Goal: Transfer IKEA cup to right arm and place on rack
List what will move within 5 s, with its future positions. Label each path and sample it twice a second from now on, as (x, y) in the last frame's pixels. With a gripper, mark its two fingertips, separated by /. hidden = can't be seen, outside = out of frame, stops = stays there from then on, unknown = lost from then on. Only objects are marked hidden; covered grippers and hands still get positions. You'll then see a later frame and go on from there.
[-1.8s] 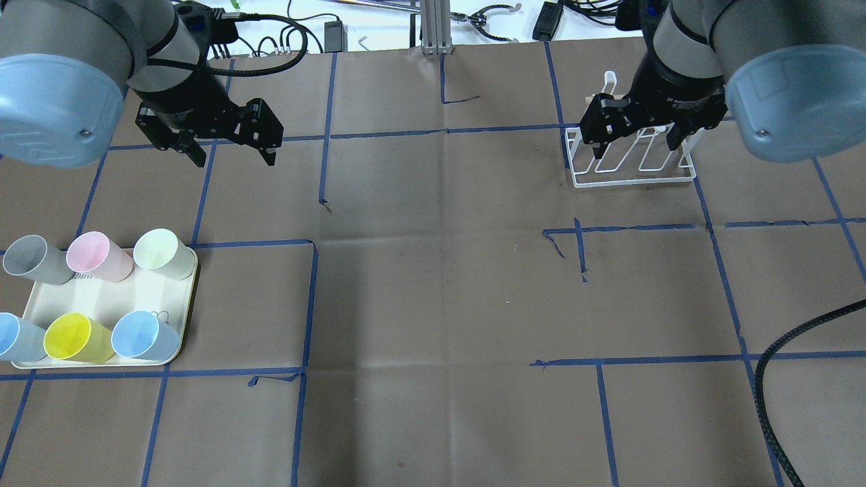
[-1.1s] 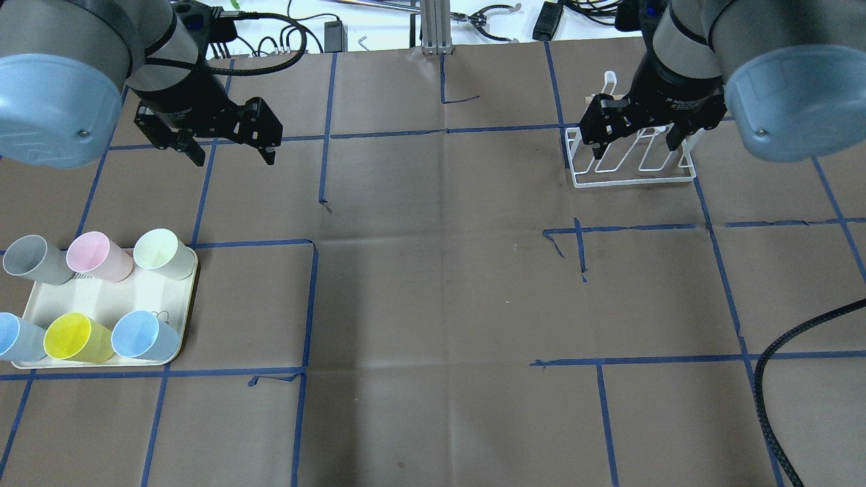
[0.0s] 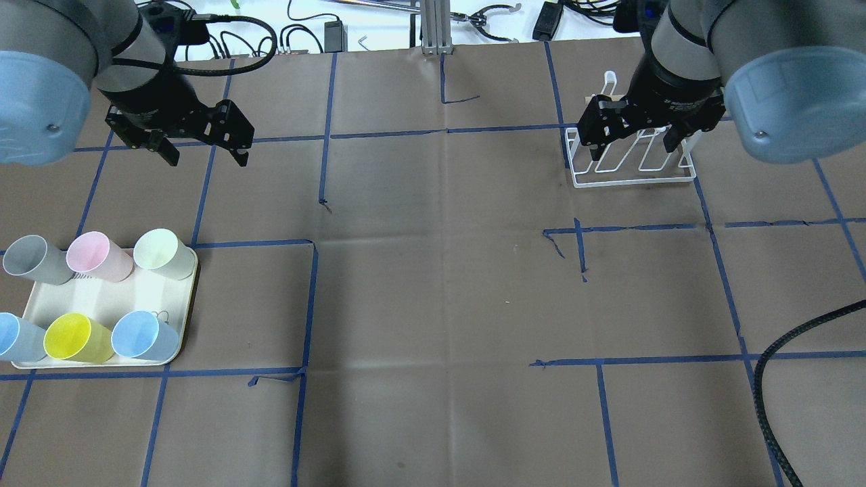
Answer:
white cup: (165, 254) (165, 254) (165, 254) (165, 254) (165, 254) (165, 254) (165, 255) (160, 258) (141, 234) (134, 191) (136, 147)
robot's left gripper: (179, 162)/(242, 161) (115, 169)/(175, 171) (76, 181)/(135, 182) (98, 192)/(153, 194) (134, 227)/(184, 228) (153, 254)/(200, 255) (155, 258)/(201, 259) (159, 256)/(181, 256) (153, 229)/(155, 229) (121, 179)/(122, 179) (157, 124)/(158, 124)
robot's right gripper: (595, 155)/(662, 149) (570, 153)/(635, 160) (533, 135)/(587, 157) (503, 136)/(539, 185) (488, 127)/(519, 174) (475, 112)/(505, 157) (474, 113)/(504, 157) (470, 117)/(499, 160) stops

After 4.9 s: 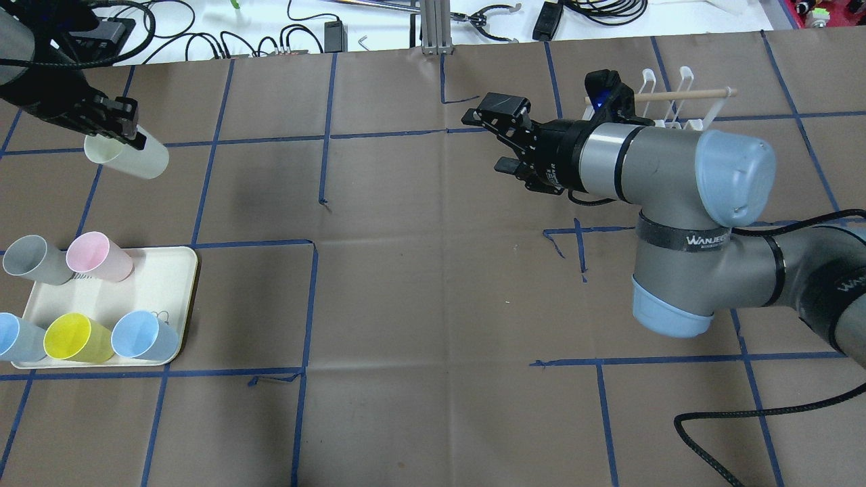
white cup: (127, 153) (204, 99) (284, 65) (351, 78) (388, 98) (412, 117) stops
robot's left gripper: (151, 132)/(152, 132) (215, 73)/(216, 74) (292, 74)/(293, 74) (363, 100)/(364, 101) (402, 131)/(403, 132) (412, 141)/(413, 142) stops
robot's right gripper: (468, 117)/(497, 162) (477, 111)/(504, 157) (496, 95)/(519, 144) (505, 93)/(528, 142) (506, 94)/(528, 144) (506, 94)/(520, 150) (478, 115)/(492, 171) (456, 124)/(469, 180) (435, 112)/(448, 168) (426, 101)/(439, 157) (422, 97)/(436, 152)

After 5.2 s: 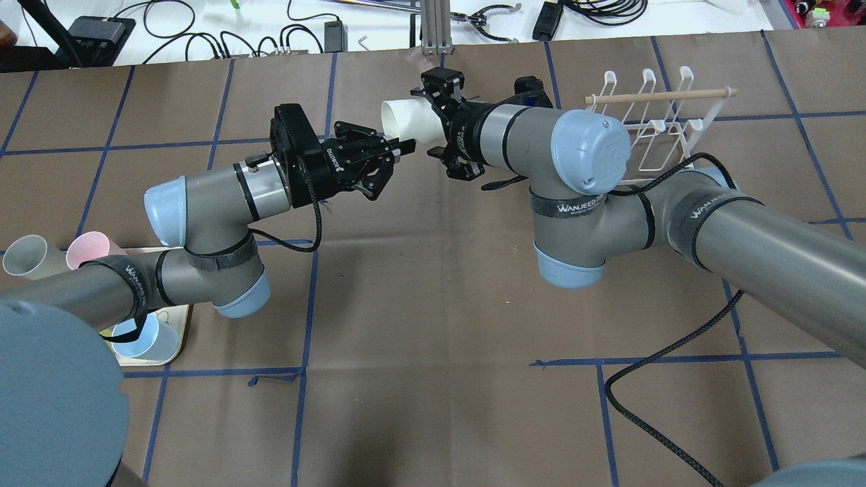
white cup: (415, 122) (415, 122) (414, 122) (413, 122) (417, 118) (429, 108) (484, 84) (543, 58) (586, 40) (602, 34) (610, 41)
robot's left gripper: (414, 142)/(414, 143) (414, 142)/(414, 143) (413, 141)/(414, 142) (411, 135)/(416, 142) (388, 121)/(412, 155) (332, 112)/(362, 146) (287, 94)/(327, 112) (251, 96)/(298, 97) (233, 126)/(286, 120) (216, 149)/(276, 142) (199, 182)/(264, 176)
robot's right gripper: (418, 94)/(432, 149) (414, 94)/(428, 147) (413, 99)/(424, 140) (413, 98)/(424, 139) (414, 97)/(425, 138) (427, 82)/(438, 123) (478, 53)/(498, 87) (540, 26)/(572, 45) (585, 6)/(623, 15) outside (599, 27)/(638, 27)

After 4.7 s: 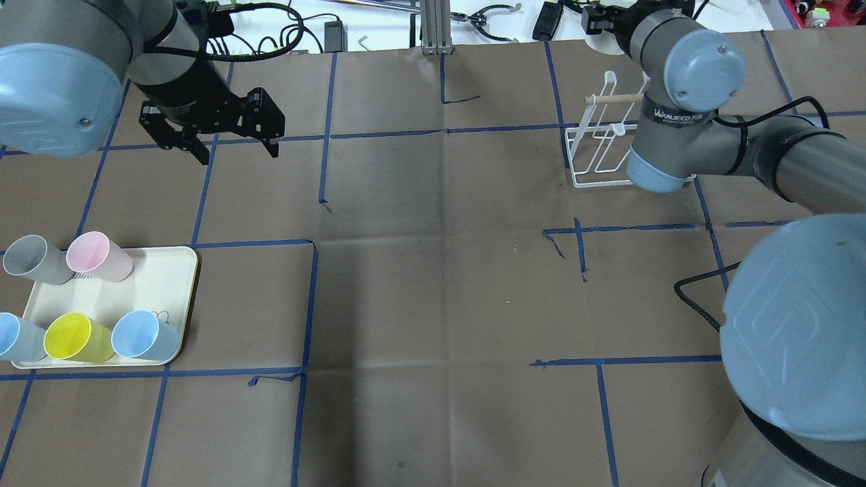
white cup: (608, 32) (611, 45) (614, 58) (614, 71) (610, 84) (606, 95) stops
light blue cup: (145, 337) (145, 337) (145, 337) (145, 337) (145, 337) (144, 337) (142, 338) (135, 332) (109, 299) (111, 237) (140, 150)
robot's left gripper: (211, 159)/(274, 152) (184, 198)/(250, 192) (101, 257)/(166, 253) (85, 290)/(147, 289) (111, 313)/(168, 313) (122, 335)/(175, 333) (134, 339)/(177, 338) (154, 337)/(158, 337) (135, 313)/(136, 313) (82, 235)/(84, 235) (98, 154)/(100, 154)
robot's right gripper: (595, 6)/(635, 6) (600, 34)/(638, 34) (600, 52)/(637, 52) (594, 55)/(643, 55) (592, 49)/(642, 49) (581, 29)/(631, 30) outside/(586, 1) (501, 3)/(546, 26) (500, 26)/(525, 72) (500, 56)/(513, 106) (493, 57)/(506, 107)

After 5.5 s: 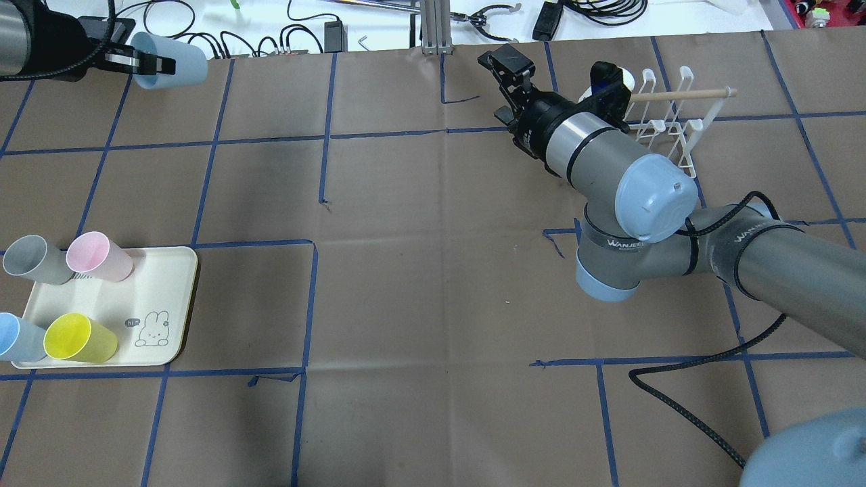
light blue cup: (169, 61) (228, 53) (283, 60) (345, 93) (377, 114) stops
robot's left gripper: (171, 67)/(172, 67) (243, 42)/(244, 43) (301, 87)/(302, 88) (356, 123)/(356, 124) (373, 138)/(374, 139) stops
robot's right gripper: (485, 59)/(499, 108) (486, 59)/(500, 109) (487, 61)/(501, 111) (480, 64)/(493, 114) (473, 65)/(480, 119) (465, 75)/(472, 128) (438, 92)/(446, 144) (421, 85)/(428, 140) (413, 85)/(419, 140) (393, 85)/(400, 139) (387, 79)/(393, 132)

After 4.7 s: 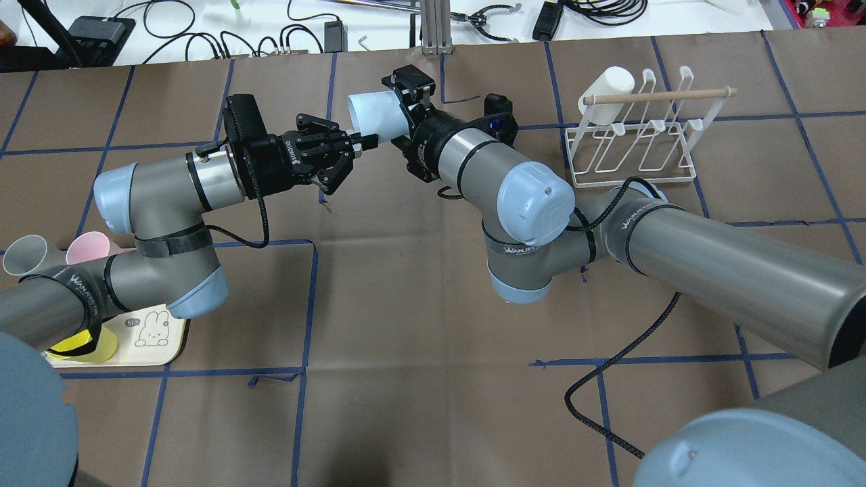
light blue cup: (382, 115) (382, 115) (382, 115) (381, 116) (380, 116) (379, 116) (391, 109) (452, 82) (515, 63) (573, 50) (630, 37)
robot's left gripper: (377, 137)/(378, 138) (377, 137)/(378, 138) (377, 135)/(378, 138) (372, 127)/(380, 141) (357, 115)/(375, 149) (314, 101)/(339, 141) (269, 58)/(304, 81) (241, 42)/(286, 49) (240, 86)/(293, 85) (211, 141)/(277, 136) (206, 178)/(274, 173)
robot's right gripper: (390, 82)/(397, 137) (386, 81)/(393, 131) (385, 84)/(391, 128) (385, 88)/(390, 126) (385, 88)/(390, 126) (384, 88)/(389, 126) (392, 81)/(398, 119) (455, 48)/(469, 80) (501, 29)/(525, 49) (550, 5)/(581, 11) (617, 9)/(649, 4)

